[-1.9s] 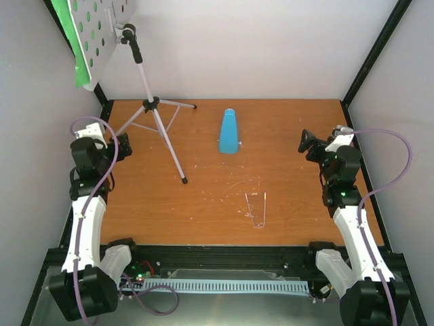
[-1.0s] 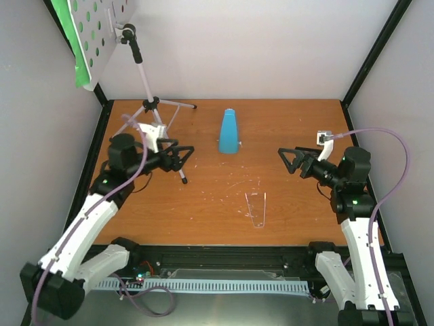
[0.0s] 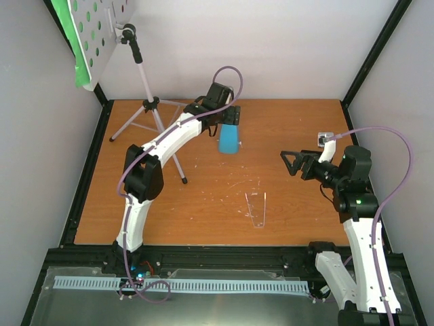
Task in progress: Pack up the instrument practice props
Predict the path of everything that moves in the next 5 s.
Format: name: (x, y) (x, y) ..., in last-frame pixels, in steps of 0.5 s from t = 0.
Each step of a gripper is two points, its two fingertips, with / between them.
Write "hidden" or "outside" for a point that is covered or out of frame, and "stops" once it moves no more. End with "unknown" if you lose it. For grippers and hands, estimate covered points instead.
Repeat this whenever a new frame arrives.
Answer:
blue metronome: (229, 133) (229, 135) (228, 147) (224, 166) (224, 166) (224, 166) (219, 169) (212, 173) (209, 173) (210, 172) (221, 171)
robot's left gripper: (218, 112)/(238, 114) (225, 113)/(238, 116) (223, 127)/(233, 134) (219, 143)/(232, 158) (208, 146)/(223, 161) (204, 179)/(218, 181) (203, 181)/(213, 177) (199, 179)/(208, 176) (186, 174)/(195, 169) (188, 167)/(196, 163) (197, 163)/(204, 160)
robot's right gripper: (283, 152)/(302, 152) (283, 153)/(303, 154) (283, 153)/(302, 156) (274, 157)/(291, 162) (255, 162)/(267, 169) (242, 163)/(249, 165) (239, 157)/(245, 159) (229, 176)/(235, 177) (227, 170)/(235, 169) (228, 172)/(235, 172) (245, 166)/(254, 167)

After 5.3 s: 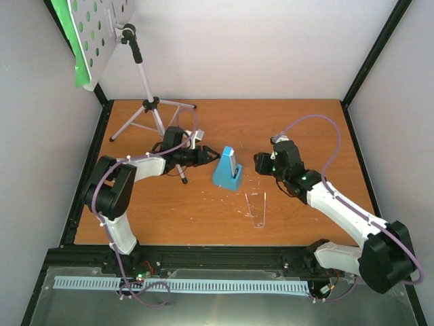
blue metronome: (228, 170) (235, 172) (235, 172) (223, 181) (205, 194) (202, 196) (206, 195) (211, 193) stops
robot's left gripper: (213, 159)/(220, 157) (214, 149)/(223, 147) (177, 146)/(191, 144) (166, 153)/(181, 148) (164, 155)/(180, 149) (172, 190)/(185, 180) (183, 195)/(192, 188) (196, 181)/(207, 175) (181, 130)/(195, 131) (171, 131)/(189, 135) (169, 130)/(188, 135)
robot's right gripper: (255, 156)/(267, 158) (263, 150)/(274, 153) (251, 154)/(259, 158) (238, 166)/(245, 169) (215, 191)/(222, 192) (223, 178)/(236, 177) (224, 175)/(237, 174) (229, 167)/(246, 165) (216, 172)/(231, 153) (206, 192)/(217, 170) (204, 191)/(215, 172)

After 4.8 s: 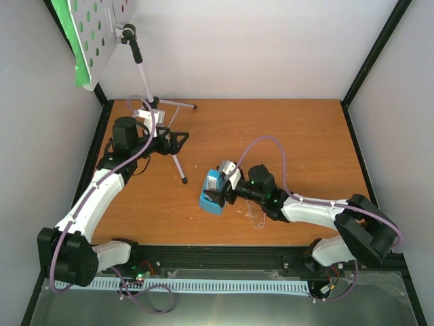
robot's left gripper: (169, 130)/(188, 135) (175, 132)/(193, 138) (195, 147)/(207, 155) (203, 154)/(210, 162) (202, 154)/(209, 161) (200, 150)/(208, 158) (201, 151)/(208, 159) (200, 150)/(208, 157) (200, 149)/(207, 157) (200, 149)/(207, 157) (203, 153)/(209, 160)
robot's right gripper: (204, 191)/(216, 169) (206, 187)/(215, 172) (209, 188)/(217, 176) (209, 188)/(217, 176) (208, 188)/(217, 176) (209, 188)/(218, 176) (209, 188)/(219, 176) (209, 188)/(218, 176) (209, 186)/(218, 175) (208, 184)/(219, 173) (208, 182)/(219, 172)

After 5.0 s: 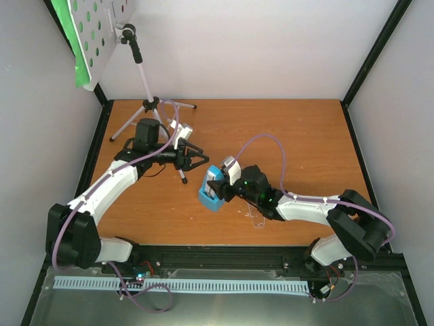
robot's left gripper: (203, 153)/(209, 160) (208, 158)/(212, 164) (206, 156)/(213, 164) (193, 150)/(204, 161) (198, 169)/(206, 181) (207, 174)/(215, 188) (208, 172)/(214, 183) (208, 172)/(214, 181) (209, 172)/(214, 180) (209, 172)/(214, 181) (217, 179)/(222, 190)
robot's right gripper: (208, 182)/(219, 172) (207, 181)/(219, 171) (205, 183)/(222, 169) (222, 170)/(243, 154) (242, 166)/(263, 159) (242, 166)/(263, 158) (243, 166)/(263, 158) (243, 167)/(263, 159) (243, 167)/(263, 159) (244, 167)/(264, 160) (254, 163)/(278, 163)

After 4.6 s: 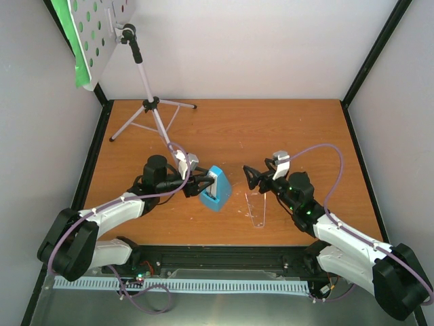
blue metronome: (215, 189) (221, 193) (227, 197) stops
clear plastic metronome cover: (256, 209) (256, 209) (256, 209) (256, 209) (256, 209) (256, 209) (262, 194) (251, 179) (225, 184) (221, 186) (221, 187)
robot's left gripper: (209, 173)/(214, 181) (219, 184)/(224, 194) (215, 188)/(222, 204) (208, 173)/(220, 188) (204, 173)/(218, 187) (203, 172)/(217, 186) (203, 167)/(217, 183) (206, 151)/(214, 169) (198, 153)/(201, 174) (204, 167)/(203, 178) (205, 176)/(205, 182)
robot's right gripper: (245, 166)/(265, 159) (257, 164)/(281, 164) (261, 177)/(284, 181) (256, 198)/(272, 201) (259, 205)/(269, 207) (263, 205)/(265, 205) (270, 195)/(270, 195) (260, 155)/(260, 155) (226, 179)/(226, 179) (217, 180)/(217, 180) (217, 181)/(217, 181)

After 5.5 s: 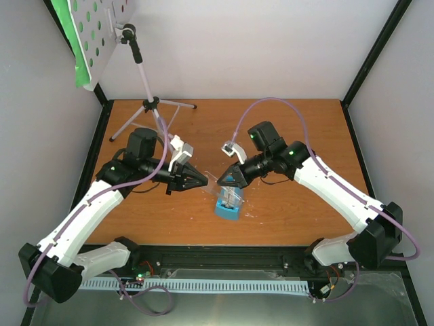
clear plastic metronome cover: (222, 188) (223, 188) (224, 189) (225, 183) (223, 165) (218, 148) (217, 142) (216, 141) (222, 140) (255, 153) (273, 168)
robot's left gripper: (207, 182)/(207, 183) (209, 182)/(208, 189) (209, 184)/(209, 186) (210, 186)/(210, 186) (211, 157)/(211, 158) (201, 145)/(201, 145) (199, 141)/(199, 141) (198, 140)/(198, 140) (199, 138)/(198, 141) (201, 135)/(210, 139) (224, 153)/(245, 162)
robot's right gripper: (219, 183)/(219, 183) (221, 182)/(221, 182) (221, 183)/(221, 183) (221, 174)/(228, 169) (238, 154)/(253, 144) (246, 142)/(254, 138) (222, 133)/(231, 130) (215, 133)/(223, 130) (219, 132)/(227, 129) (263, 136)/(279, 133) (271, 168)/(288, 167)

